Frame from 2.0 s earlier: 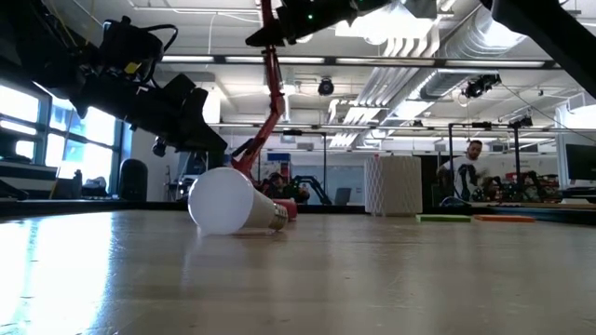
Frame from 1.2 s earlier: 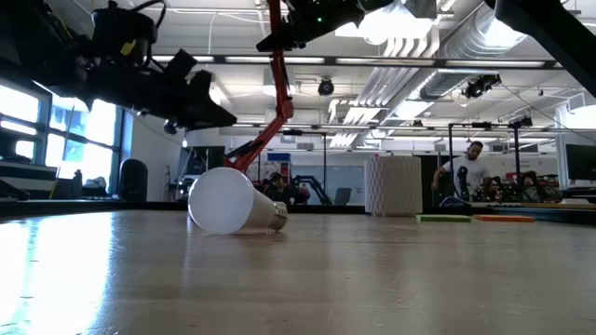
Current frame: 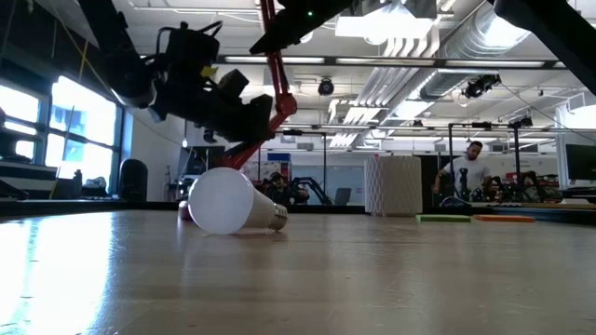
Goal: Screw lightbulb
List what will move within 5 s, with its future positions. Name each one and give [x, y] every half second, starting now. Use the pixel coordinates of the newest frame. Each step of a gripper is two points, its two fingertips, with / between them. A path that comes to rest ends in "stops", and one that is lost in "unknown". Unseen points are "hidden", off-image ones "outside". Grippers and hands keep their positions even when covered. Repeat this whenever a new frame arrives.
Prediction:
robot's left gripper: [268, 144]/[270, 143] [256, 144]/[258, 144] [253, 147]/[255, 147] [257, 144]/[259, 144] stops
robot's right gripper: [251, 50]/[256, 48] [255, 53]/[264, 54] [260, 59]/[270, 60] [265, 64]/[269, 67] [266, 84]/[271, 84] [280, 82]/[286, 83] [299, 75]/[303, 78] [332, 61]/[337, 68] [371, 2]/[375, 17] outside/[385, 7] [317, 12]/[327, 24]

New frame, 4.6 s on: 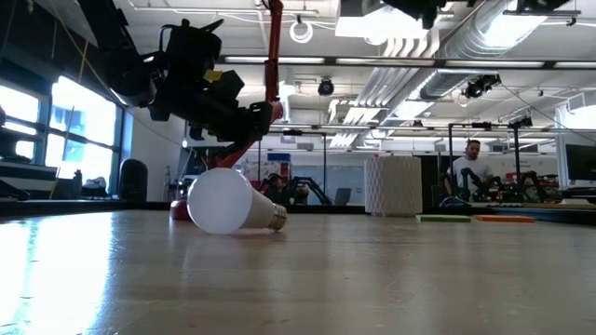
robot's right gripper: outside [304, 19]/[314, 29] [269, 39]/[283, 49] [268, 41]/[275, 45] [262, 43]/[267, 45] [250, 45]/[254, 46] [241, 39]/[247, 42] [235, 36]/[242, 40] [225, 43]/[235, 48] [245, 41]/[255, 44] [265, 35]/[272, 33]

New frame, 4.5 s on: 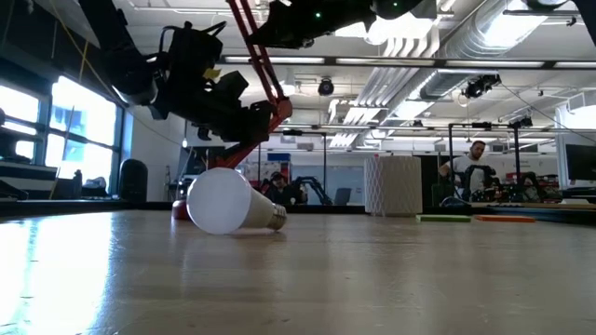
red desk lamp: [240, 110] [240, 110] [239, 110] [238, 110] [236, 110] [234, 110] [232, 110] [228, 110] [220, 110] stops
robot's left gripper: [259, 152]/[261, 152] [257, 152]/[259, 152] [257, 152]/[260, 152] [257, 152]/[260, 152] [258, 152]/[260, 152] [257, 150]/[260, 151] [250, 142]/[262, 143] [232, 137]/[245, 140] [226, 125]/[239, 126] [224, 120]/[234, 118] [199, 126]/[208, 126]
robot's right gripper: [245, 41]/[255, 44] [265, 35]/[272, 33] [261, 38]/[266, 44] [248, 40]/[252, 47] [235, 57]/[239, 64] [249, 45]/[254, 52] [262, 63]/[267, 69] [263, 65]/[268, 71] [255, 45]/[259, 53] [247, 48]/[251, 55] [248, 35]/[252, 41]

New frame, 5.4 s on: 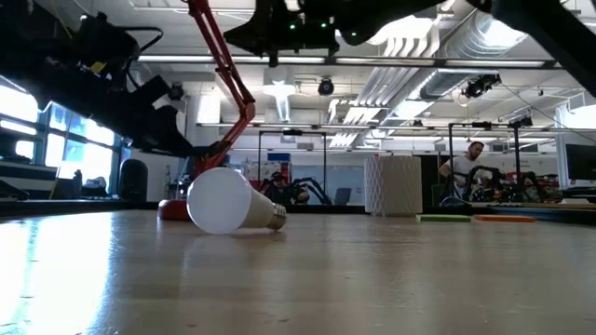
red desk lamp: [214, 110] [224, 106] [234, 103] [242, 100] [242, 100] [242, 100] [247, 102] [254, 103] [261, 105] stops
robot's left gripper: [189, 154]/[198, 154] [196, 179]/[205, 179] [220, 196]/[229, 196] [224, 196]/[233, 196] [215, 163]/[223, 159] [210, 153]/[218, 153] [232, 143]/[241, 139] [258, 149]/[264, 143] [275, 163]/[276, 154] [245, 163]/[246, 155] [212, 166]/[208, 153]
robot's right gripper: [226, 34]/[228, 37] [212, 57]/[213, 60] [212, 83]/[213, 86] [217, 84]/[217, 85] [271, 74]/[271, 74] [325, 118]/[325, 118] [326, 122]/[326, 122] [302, 149]/[305, 152] [301, 135]/[305, 138] [312, 134]/[315, 135] [331, 139]/[329, 143]

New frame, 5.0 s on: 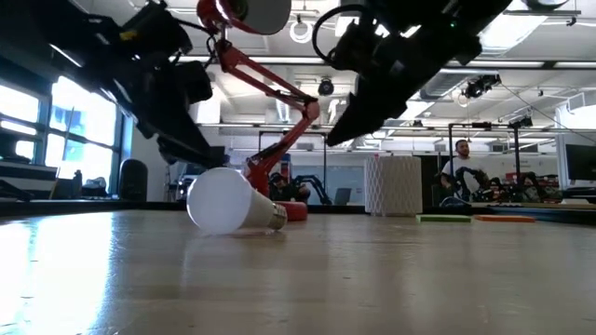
white light bulb: [234, 202] [234, 202] [289, 203] [338, 204] [368, 204] [378, 204] [372, 204] [363, 203] [364, 198] [393, 175] [391, 101]
robot's left gripper: [212, 166]/[208, 153] [175, 201]/[171, 191] [246, 219]/[250, 201] [236, 220]/[240, 216] [294, 209]/[297, 215] [330, 207]/[334, 210] [331, 212]/[336, 215] [331, 213]/[336, 215] [318, 222]/[322, 221] [237, 205]/[239, 201] [215, 117]/[220, 104]
robot's right gripper: [331, 139]/[329, 143] [396, 184]/[392, 184] [498, 205]/[490, 199] [467, 222]/[461, 223] [439, 199]/[428, 207] [392, 199]/[391, 194] [393, 198]/[388, 197] [378, 213]/[375, 213] [373, 210]/[371, 211] [413, 177]/[407, 185] [407, 100]/[399, 112]

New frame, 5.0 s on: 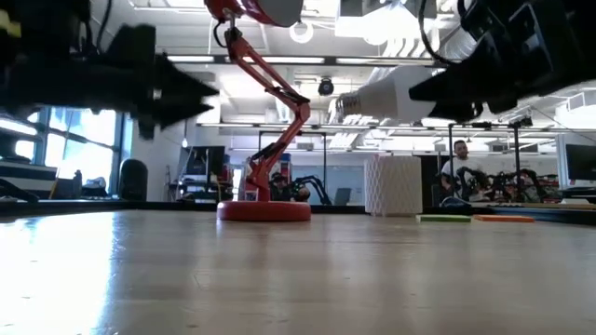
white light bulb: [391, 96] [381, 84] [368, 83] [364, 80] [364, 76] [364, 68] [363, 71] stops
red desk lamp: [264, 106] [264, 106] [264, 106] [264, 106] [264, 106] [266, 106] [267, 106] [269, 108] [272, 110] stops
robot's left gripper: [216, 108]/[221, 95] [222, 96]/[225, 82] [201, 89]/[202, 74] [216, 50]/[213, 26] [236, 15]/outside [250, 20]/outside [260, 36]/[248, 18] [269, 84]/[263, 73] [254, 94]/[246, 79] [260, 94]/[254, 75] [241, 114]/[229, 87]
robot's right gripper: [407, 96]/[399, 108] [396, 79]/[390, 90] [379, 81]/[374, 88] [379, 81]/[372, 87] [378, 82]/[372, 89] [376, 70]/[369, 78] stops

